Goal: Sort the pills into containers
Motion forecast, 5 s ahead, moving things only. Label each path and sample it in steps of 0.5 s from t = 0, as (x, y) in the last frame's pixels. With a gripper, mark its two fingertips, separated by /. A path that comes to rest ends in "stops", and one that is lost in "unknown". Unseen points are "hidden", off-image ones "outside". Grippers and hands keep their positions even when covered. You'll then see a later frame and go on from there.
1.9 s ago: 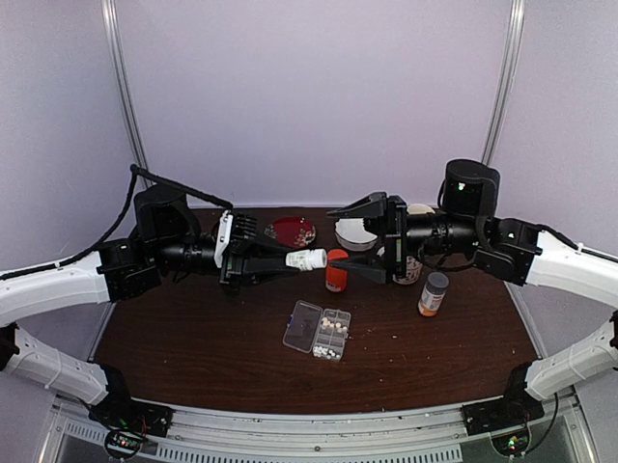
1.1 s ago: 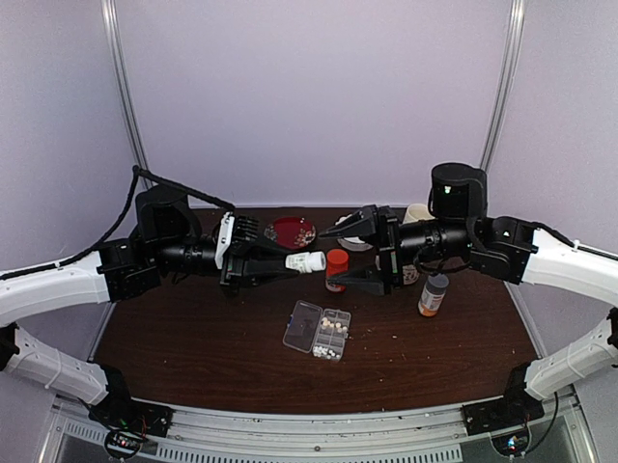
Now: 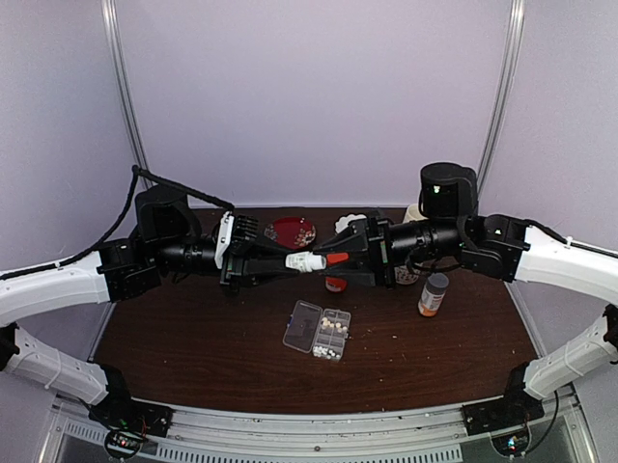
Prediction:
small white pill bottle: (303, 261) (299, 252) (297, 248) (300, 253) (303, 265) (305, 280) (308, 295) (311, 309) (309, 319) (311, 325) (312, 328)
white bottle cap: (321, 261) (318, 252) (314, 245) (320, 246) (336, 248) (356, 244) (376, 244) (390, 269) (375, 288) (371, 292) (370, 293)
robot's left gripper: (298, 257)/(297, 270) (297, 249)/(296, 262) (294, 245)/(294, 259) (297, 250)/(296, 263) (297, 261)/(296, 274) (300, 268)/(300, 280) (302, 293)/(303, 303) (305, 305)/(306, 314) (304, 317)/(304, 324) (309, 321)/(310, 329) (307, 325)/(308, 332)
robot's right gripper: (315, 252)/(319, 271) (312, 244)/(317, 258) (312, 248)/(315, 246) (321, 257)/(317, 241) (338, 257)/(334, 242) (354, 237)/(359, 221) (373, 249)/(380, 242) (385, 273)/(392, 269) (369, 295)/(376, 291) (367, 297)/(374, 293) (366, 300)/(372, 296)

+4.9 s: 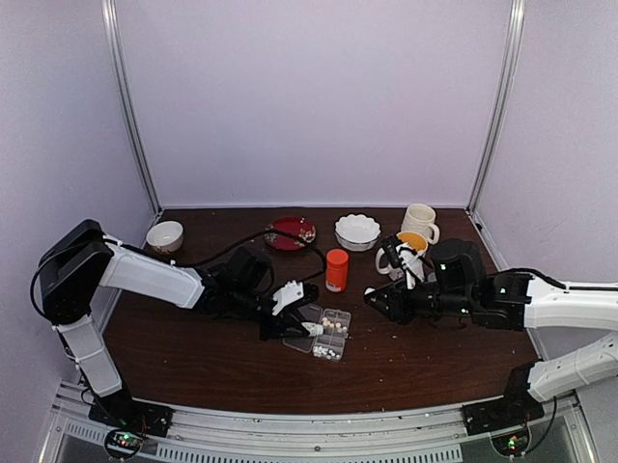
small white pill bottle: (310, 329) (317, 327) (317, 332) (316, 330) (319, 330) (323, 333) (325, 335) stops
robot's left gripper: (306, 326)/(307, 333) (312, 324)/(313, 331) (312, 329)/(313, 337) (309, 333)/(309, 340) (312, 329)/(313, 336) (322, 329)/(322, 337) (323, 328)/(324, 336) (322, 334)/(322, 341) stops

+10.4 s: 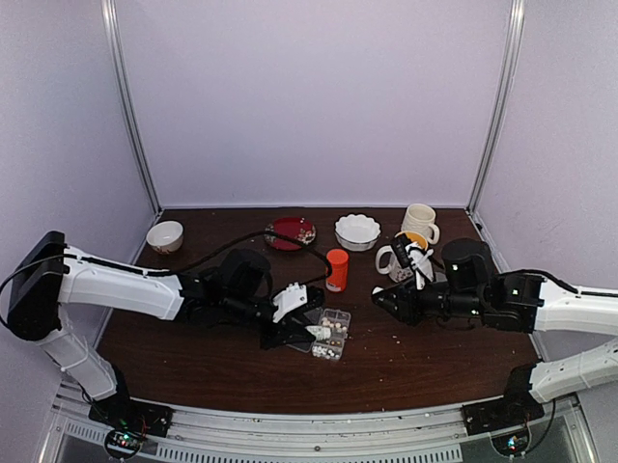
small white pill bottle: (318, 333) (307, 299) (297, 270) (288, 248) (293, 249) (299, 254) (303, 260) (307, 267) (311, 273) (312, 271) (305, 253)
white bottle cap: (378, 291) (369, 277) (366, 246) (360, 214) (332, 225) (318, 243) (318, 251) (322, 258) (326, 266) (327, 265) (321, 248)
robot's left gripper: (312, 329)/(313, 337) (302, 299)/(303, 307) (285, 257)/(285, 265) (283, 249)/(281, 258) (287, 253)/(285, 263) (296, 255)/(294, 264) (302, 260)/(300, 269) (304, 265)/(302, 274) (307, 271)/(302, 278) (310, 273)/(304, 280) (307, 248)/(305, 260)
robot's right gripper: (373, 298)/(380, 294) (366, 287)/(371, 282) (359, 258)/(363, 252) (360, 219)/(362, 213) (331, 232)/(334, 224) (317, 255)/(318, 246) (318, 257)/(321, 247) (322, 266)/(324, 255) (324, 276)/(322, 262) (325, 280)/(323, 264) (318, 256)/(322, 249)

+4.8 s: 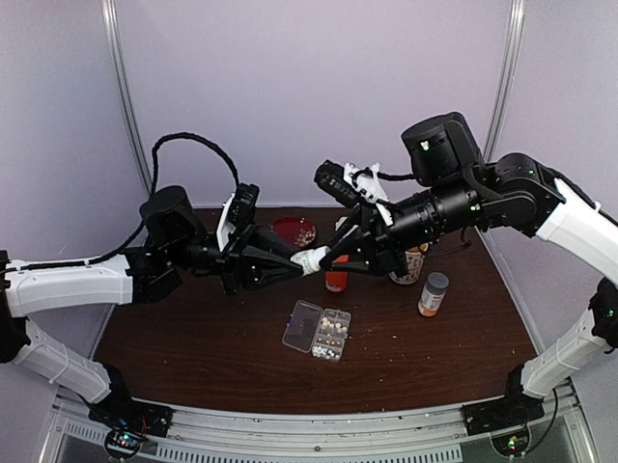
small white pill bottle: (307, 261) (301, 240) (301, 239) (308, 250) (310, 253) (314, 259) (317, 266) (318, 269) (317, 270) (315, 260) (313, 251)
white bottle cap: (323, 255) (316, 238) (316, 237) (322, 248) (326, 250) (330, 257) (333, 264) (334, 267) (334, 268) (331, 256) (329, 248)
robot's left gripper: (307, 259)/(303, 269) (299, 239)/(300, 252) (295, 230)/(296, 242) (301, 247)/(302, 259) (305, 248)/(305, 261) (309, 256)/(309, 269) (313, 264)/(312, 276) (314, 264)/(313, 277) (314, 267)/(313, 280) (312, 258)/(312, 271) (311, 248)/(311, 261)
robot's right gripper: (318, 267)/(320, 256) (311, 240)/(317, 245) (309, 223)/(308, 241) (336, 215)/(339, 247) (359, 301)/(358, 251) (354, 279)/(349, 234) (345, 272)/(337, 240) (340, 284)/(332, 256) (337, 276)/(333, 261) (331, 269)/(332, 256) (326, 252)/(332, 255)

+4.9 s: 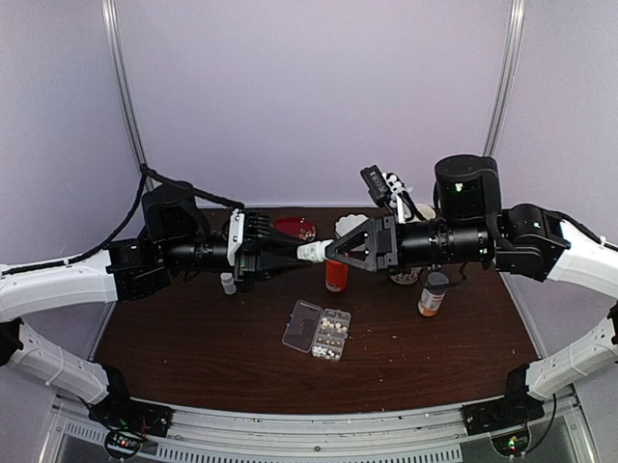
small white pill bottle: (314, 252) (311, 248) (313, 254) (318, 259) (321, 262) (321, 262) (318, 262) (330, 272) (376, 308) (381, 320) (378, 316)
white bottle cap: (329, 249) (326, 247) (328, 252) (334, 257) (337, 260) (337, 260) (335, 258) (345, 266) (385, 302) (385, 314) (380, 310)
robot's left gripper: (311, 248)/(311, 262) (311, 243)/(311, 256) (307, 249)/(308, 263) (313, 256)/(313, 270) (318, 259)/(317, 273) (318, 260)/(317, 274) (315, 257)/(314, 270) (314, 227)/(315, 289) (263, 243)/(292, 270) (253, 274)/(283, 284) (252, 291)/(270, 294)
robot's right gripper: (326, 253)/(332, 255) (311, 226)/(319, 266) (343, 271)/(359, 238) (351, 277)/(352, 210) (344, 277)/(340, 236) (336, 273)/(333, 252) (331, 264)/(331, 251) (339, 273)/(341, 261) (382, 314)/(387, 307) (378, 316)/(387, 306) (379, 308)/(397, 290)

